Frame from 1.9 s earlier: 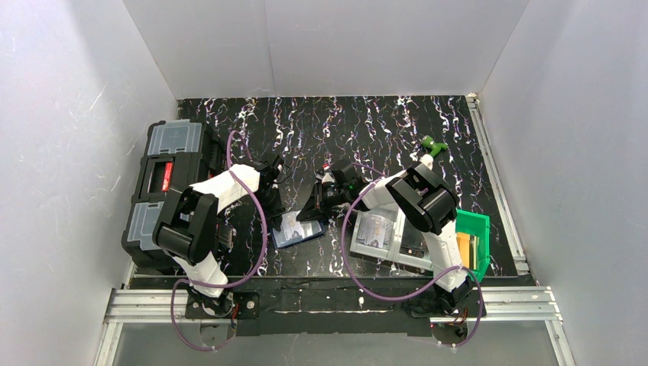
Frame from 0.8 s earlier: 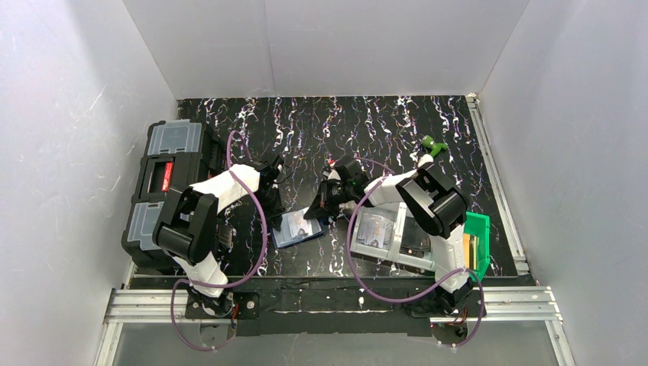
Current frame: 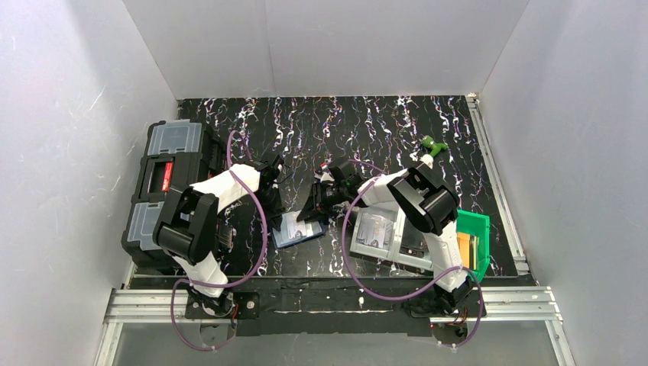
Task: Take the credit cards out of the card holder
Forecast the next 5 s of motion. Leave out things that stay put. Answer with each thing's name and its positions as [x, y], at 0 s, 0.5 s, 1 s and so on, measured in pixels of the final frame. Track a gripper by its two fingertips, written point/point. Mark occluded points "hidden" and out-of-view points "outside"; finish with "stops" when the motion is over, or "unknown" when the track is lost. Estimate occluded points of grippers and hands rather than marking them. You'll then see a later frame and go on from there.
silver credit card: [300, 225] [304, 224] [310, 218] [324, 210] [364, 209] [379, 228] stops
left gripper: [275, 227]/[280, 225] [275, 227]/[280, 225] [276, 227]/[281, 225] [280, 219]/[286, 216] [283, 198]/[297, 194] [287, 196]/[301, 195] [278, 200]/[293, 195] [263, 192]/[278, 186] [248, 180]/[263, 175] stops
right gripper: [297, 219]/[305, 223] [302, 218]/[306, 221] [310, 212]/[314, 215] [324, 204]/[327, 207] [363, 204]/[368, 207] [378, 218]/[388, 221] [355, 206]/[371, 209] [319, 211]/[338, 211] [282, 224]/[303, 221] [278, 228]/[301, 223] [278, 233]/[299, 226]

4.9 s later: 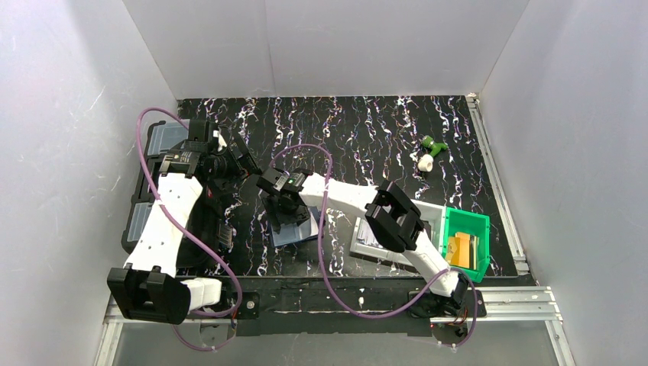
left gripper: [247, 178]/[261, 173] [246, 185]/[261, 178] [263, 214]/[274, 211] [276, 225]/[282, 223] [277, 228]/[282, 226] [281, 227]/[287, 226] [288, 221]/[294, 220] [299, 220]/[305, 219] [298, 216]/[304, 215] [277, 215]/[283, 213] [275, 223]/[281, 222]
right gripper: [276, 233]/[299, 226] [282, 234]/[300, 226] [295, 231]/[307, 224] [295, 231]/[307, 224] [299, 226]/[311, 224] [301, 221]/[314, 219] [306, 213]/[316, 210] [314, 213]/[324, 210] [310, 215]/[321, 211] [300, 219]/[311, 216] [295, 225]/[306, 224]

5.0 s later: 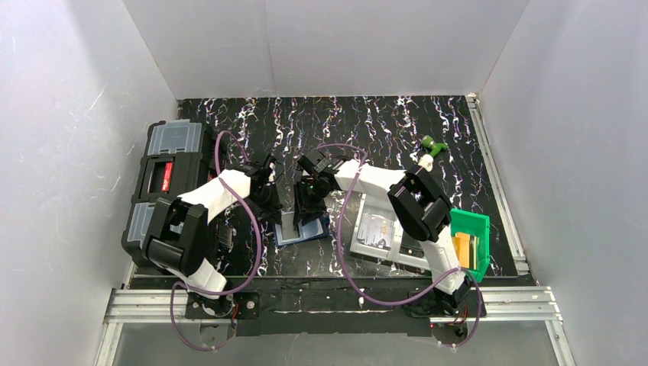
black credit card: [290, 226] [291, 226] [294, 226] [295, 226] [296, 226] [296, 225] [298, 225] [301, 225] [307, 220] [315, 213] [340, 215]
right gripper: [295, 225]/[306, 224] [292, 227]/[302, 225] [289, 224]/[302, 225] [290, 222]/[302, 224] [297, 221]/[303, 225] [299, 221]/[303, 224] [300, 220]/[304, 224] [300, 220]/[304, 223] [306, 216]/[310, 218] [316, 209]/[320, 211] [341, 210]/[346, 212]

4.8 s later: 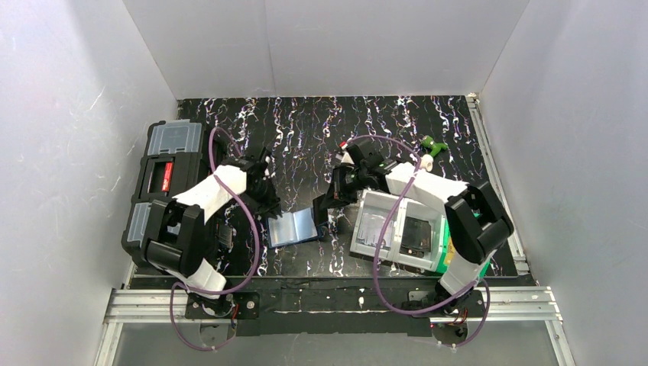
black credit card: [320, 210] [362, 221] [405, 231] [416, 235] stops
left gripper: [275, 218]/[281, 215] [278, 210]/[289, 209] [281, 202]/[297, 202] [280, 203]/[297, 201] [274, 205]/[292, 201] [262, 213]/[274, 209] [264, 229]/[271, 225] [268, 236]/[275, 233] [270, 236]/[277, 233] [272, 236]/[279, 232] [274, 233]/[281, 229]
right gripper: [321, 206]/[325, 208] [364, 214]/[369, 216] [408, 222]/[413, 224] [402, 214]/[415, 217] [372, 202]/[394, 206] [316, 214]/[335, 214] [289, 224]/[306, 222] [288, 226]/[304, 224] [291, 227]/[303, 225] stops

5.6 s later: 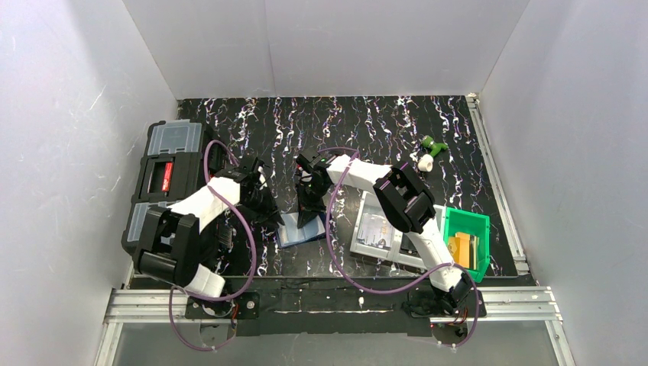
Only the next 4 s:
left gripper: [277, 228]/[285, 224] [279, 229]/[286, 225] [283, 229]/[290, 225] [286, 228]/[292, 224] [285, 227]/[292, 223] [290, 221]/[298, 218] [301, 216]/[311, 213] [303, 213]/[317, 208] [284, 214]/[295, 209]
right gripper: [299, 227]/[305, 224] [299, 227]/[305, 224] [299, 227]/[305, 224] [298, 224]/[305, 221] [297, 214]/[305, 213] [305, 207]/[314, 205] [316, 205]/[325, 203] [320, 206]/[329, 204] [308, 211]/[317, 209]

